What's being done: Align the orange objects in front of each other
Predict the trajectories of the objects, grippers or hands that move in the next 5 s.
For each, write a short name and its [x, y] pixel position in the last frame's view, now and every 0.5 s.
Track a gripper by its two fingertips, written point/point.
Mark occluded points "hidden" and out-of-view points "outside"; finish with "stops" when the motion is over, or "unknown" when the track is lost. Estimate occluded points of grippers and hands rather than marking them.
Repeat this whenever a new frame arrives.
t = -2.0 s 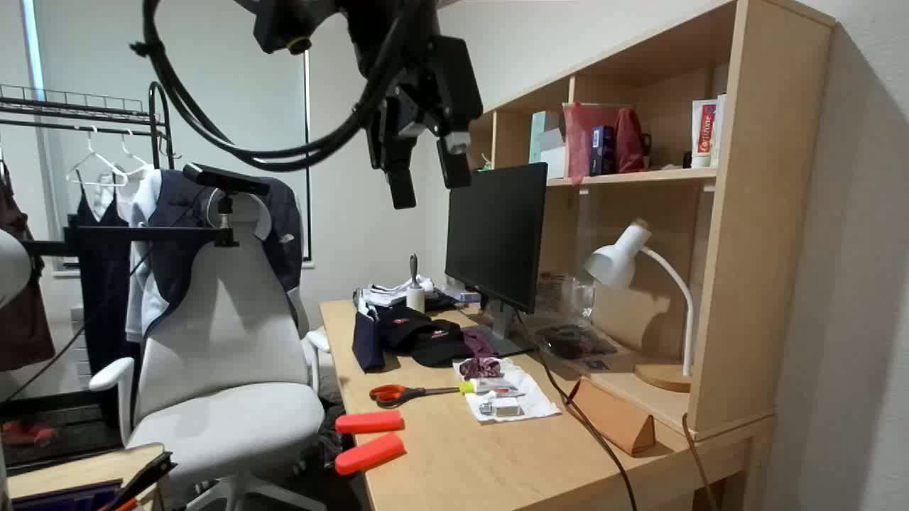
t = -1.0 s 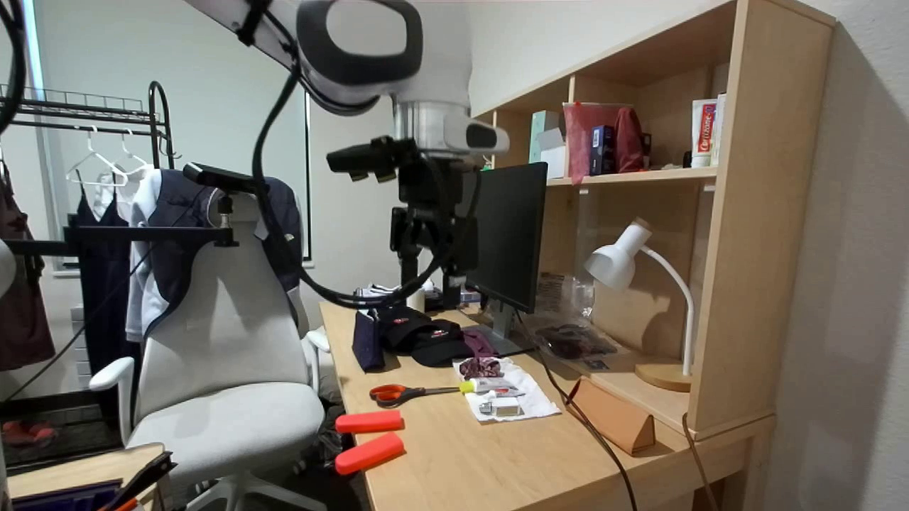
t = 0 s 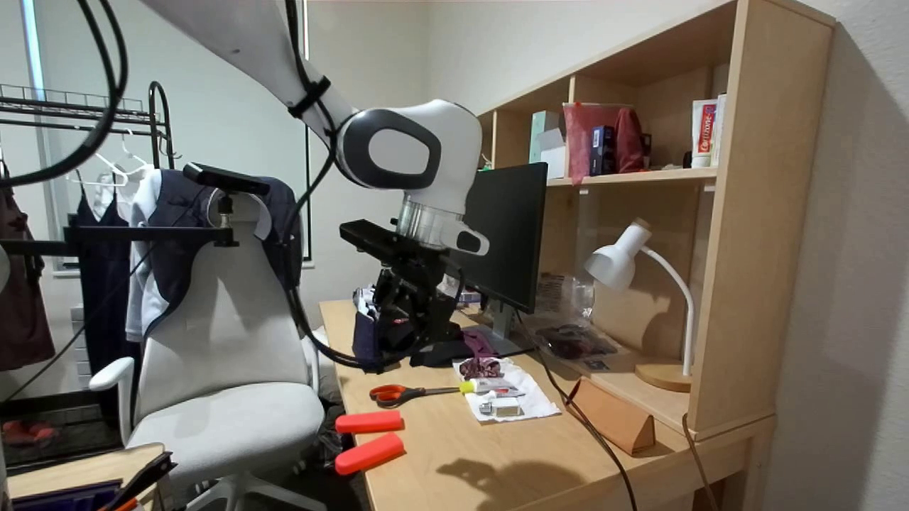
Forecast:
orange plastic case half: [369, 454] [369, 454] [369, 454] [369, 454] [367, 456] [372, 469] [399, 488] [436, 484] stops
gripper: [415, 365]/[384, 338] [378, 416]/[355, 383] [370, 445]/[348, 414] [377, 464]/[353, 434] [380, 461]/[366, 444] [388, 477]/[369, 463] [416, 493]/[388, 483] [451, 483]/[420, 481] [447, 488]/[418, 491] [449, 487]/[415, 492] [450, 473]/[392, 464]

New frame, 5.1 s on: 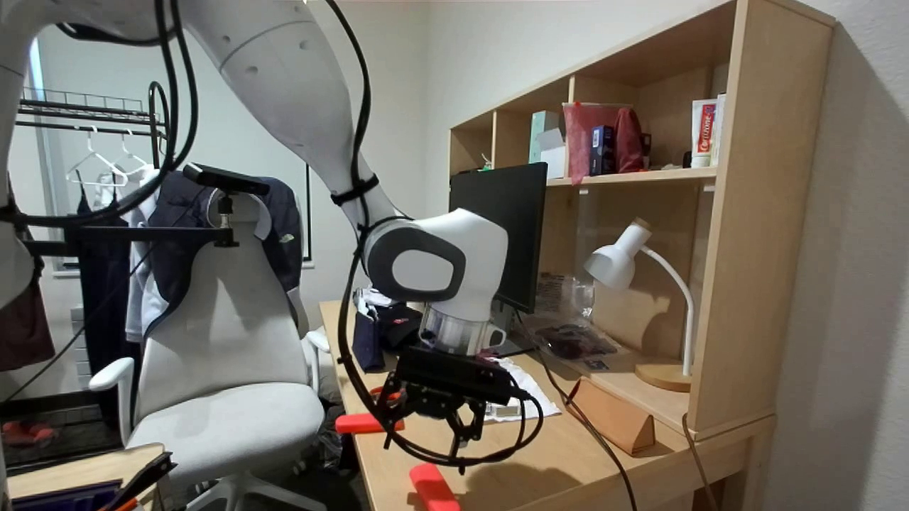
gripper: [449, 460]/[390, 446] [411, 382]/[366, 358] [399, 374]/[360, 349] [369, 384]/[347, 360] [354, 391]/[340, 370] [364, 400]/[349, 380] [376, 414]/[365, 392] [373, 434]/[368, 408] [371, 439]/[366, 414] [371, 436]/[365, 418] [372, 431]/[368, 419]

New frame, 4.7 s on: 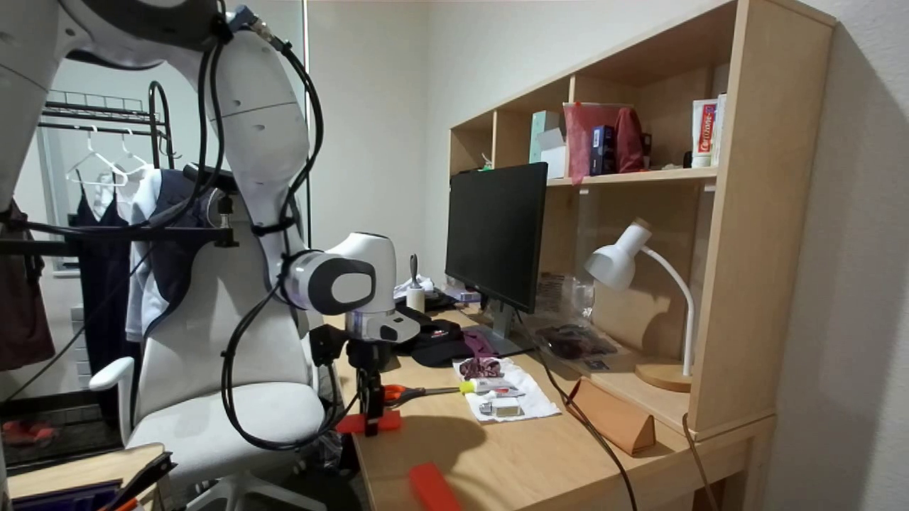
orange plastic case half: [369, 422] [369, 422] [374, 424] [391, 433] [401, 439] [407, 435] [411, 431] [410, 432] [407, 434] [406, 440] [405, 447]
gripper: [372, 434]/[366, 419] [372, 432]/[369, 420] [374, 436]/[373, 422] [386, 441]/[389, 428] [394, 454]/[406, 440] [398, 439]/[414, 427] [399, 438]/[418, 428] [399, 439]/[419, 428] [394, 441]/[415, 430] [384, 453]/[405, 441] [386, 459]/[408, 448]

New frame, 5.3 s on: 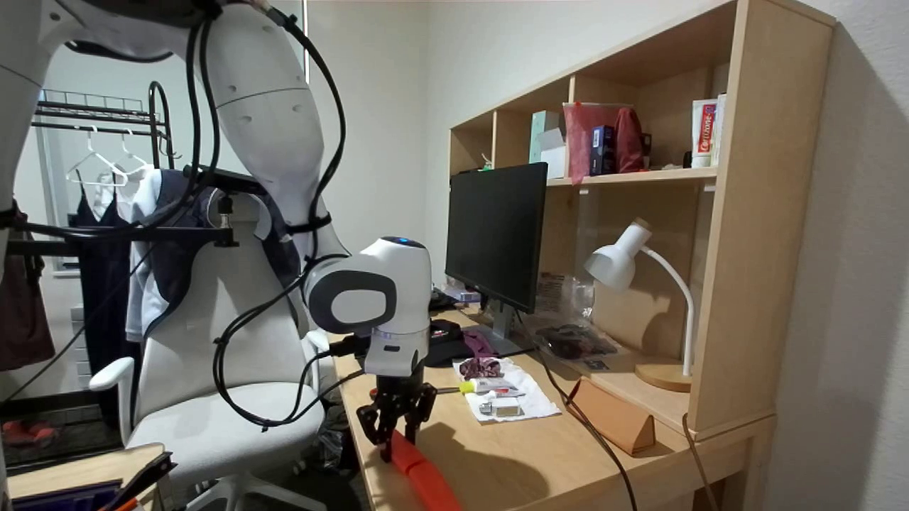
gripper: [387, 458]/[408, 448] [395, 455]/[416, 445] [397, 454]/[418, 445] [398, 452]/[420, 444] [398, 451]/[420, 444] [385, 450]/[426, 438] [379, 449]/[425, 435] [382, 448]/[423, 436] [389, 447]/[413, 440] [373, 447]/[418, 434] [391, 429]/[431, 408]

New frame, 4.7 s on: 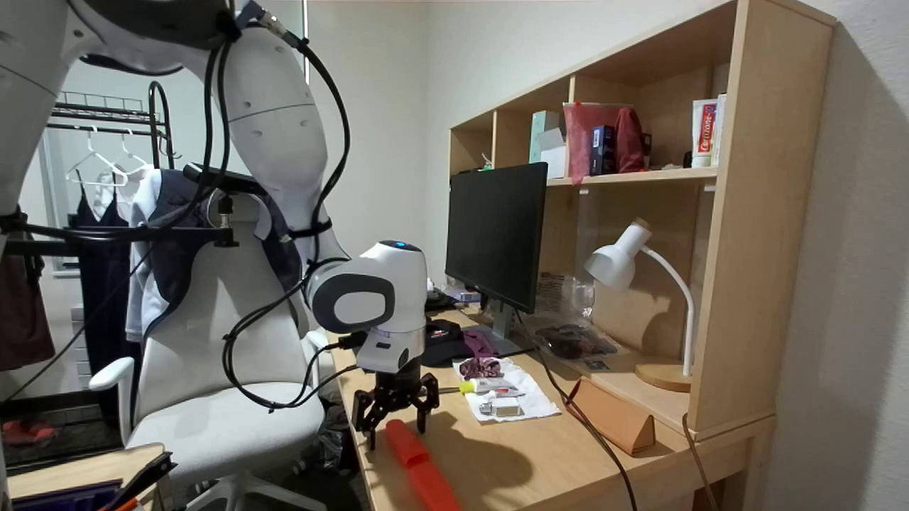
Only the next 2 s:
gripper: [373, 446]/[419, 431] [402, 394]/[436, 370] [380, 374]/[402, 349] [361, 400]/[366, 371] [359, 403]/[347, 374]

